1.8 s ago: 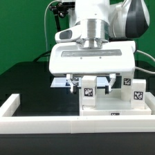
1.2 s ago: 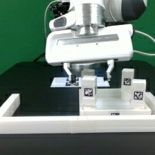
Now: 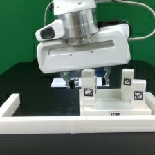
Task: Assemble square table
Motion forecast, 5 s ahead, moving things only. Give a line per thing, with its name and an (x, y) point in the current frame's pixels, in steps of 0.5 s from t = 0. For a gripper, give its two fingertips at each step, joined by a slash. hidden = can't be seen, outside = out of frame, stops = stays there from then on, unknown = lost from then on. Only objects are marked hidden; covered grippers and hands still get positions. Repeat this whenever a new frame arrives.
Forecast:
white table leg: (89, 92) (89, 92) (89, 92) (89, 92) (91, 93) (93, 93) stops
gripper: (75, 88)/(103, 85) (75, 86)/(103, 85) (79, 87)/(99, 86) (83, 87)/(96, 87) (84, 87)/(95, 88) (92, 87)/(97, 90) (93, 86)/(97, 91) (87, 86)/(106, 91) (82, 88)/(108, 88) (81, 89)/(109, 86) (87, 89)/(100, 87)

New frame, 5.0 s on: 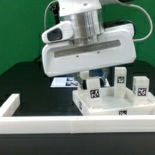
gripper: (87, 89)/(100, 87) (87, 89)/(100, 87) (90, 88)/(100, 89) (93, 87)/(98, 90) (91, 86)/(101, 91) (85, 87)/(109, 89) (84, 89)/(112, 88) (78, 91)/(106, 88) (86, 91)/(98, 89) (87, 90)/(100, 90) (91, 90)/(100, 92)

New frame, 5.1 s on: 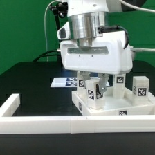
white table leg: (95, 94) (96, 94) (96, 94) (96, 94) (96, 94) (97, 94) (97, 95) (97, 95) (100, 96) stops
white square tabletop with attached legs: (112, 102) (112, 102) (112, 102) (112, 102) (112, 102) (112, 102) (112, 102) (110, 102) (107, 102) stops
gripper: (91, 90)/(100, 92) (89, 89)/(103, 92) (86, 91)/(112, 92) (85, 91)/(114, 89) (84, 92)/(111, 88) (90, 92)/(103, 90) (90, 91)/(103, 90) (92, 91)/(104, 92) (96, 91)/(105, 93) (90, 91)/(115, 93) (90, 92)/(119, 91)

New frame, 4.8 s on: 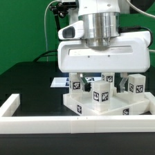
gripper: (90, 92)/(118, 92) (90, 93)/(118, 91) (88, 94)/(114, 90) (95, 93)/(107, 91) (94, 92)/(107, 92) (96, 92)/(108, 93) (99, 91)/(108, 93) (92, 92)/(118, 93) (93, 92)/(122, 91) (91, 94)/(117, 90) (91, 95)/(113, 90)

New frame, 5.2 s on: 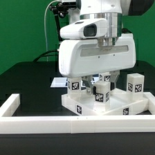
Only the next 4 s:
gripper: (91, 95)/(111, 90) (96, 93)/(106, 91) (95, 92)/(108, 92) (96, 92)/(108, 93) (93, 91)/(113, 93) (89, 93)/(118, 91) (91, 94)/(116, 90) (92, 94)/(112, 90) (97, 93)/(107, 91)

